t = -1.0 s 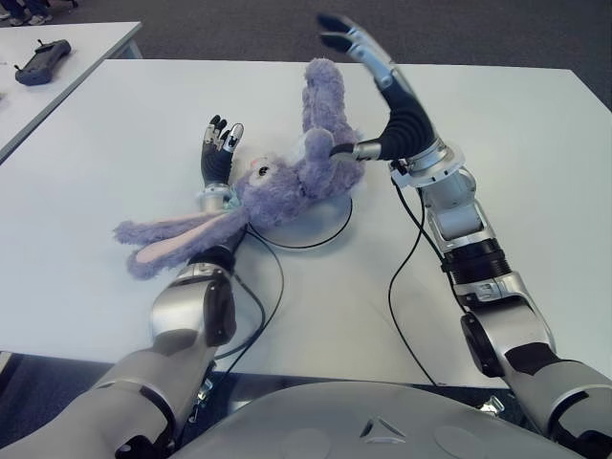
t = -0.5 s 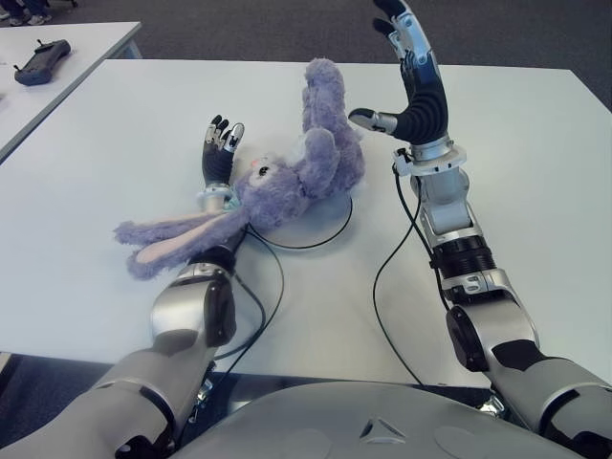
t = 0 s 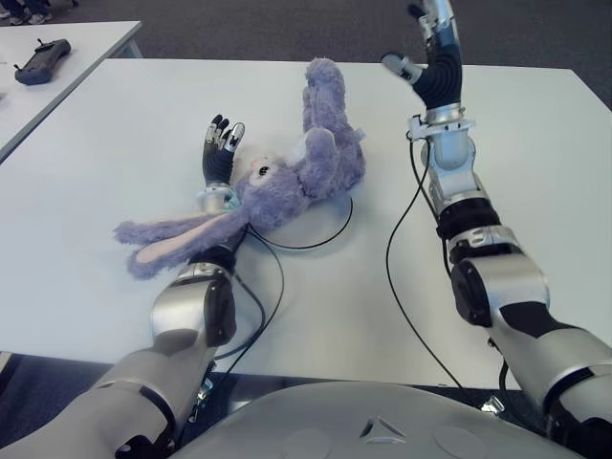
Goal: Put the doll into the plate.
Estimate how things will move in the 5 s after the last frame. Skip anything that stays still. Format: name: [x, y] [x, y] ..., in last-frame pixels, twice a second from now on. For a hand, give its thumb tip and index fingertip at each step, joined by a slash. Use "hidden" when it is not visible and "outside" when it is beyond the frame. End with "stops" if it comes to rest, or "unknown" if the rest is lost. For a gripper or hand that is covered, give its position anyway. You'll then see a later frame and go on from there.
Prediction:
purple plush rabbit doll: [283, 179] [282, 179] [282, 179] [281, 179] [280, 179] [278, 179] [277, 179] [276, 179] [274, 180] stops
right robot hand: [383, 58]/[416, 0] [402, 45]/[447, 0] [400, 69]/[435, 43] [399, 84]/[427, 69] [387, 101]/[412, 87] [375, 118]/[397, 105] [369, 127]/[388, 113] [367, 129]/[383, 115] [356, 136]/[375, 115] [348, 140]/[367, 117] [346, 145]/[361, 121]

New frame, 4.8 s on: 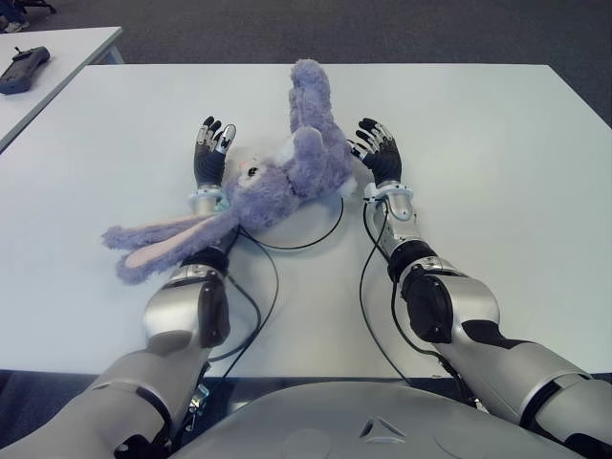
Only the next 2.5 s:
right robot hand: [346, 142]/[364, 120] [346, 150]/[357, 124] [344, 158]/[353, 126] [343, 161]/[351, 128] stops

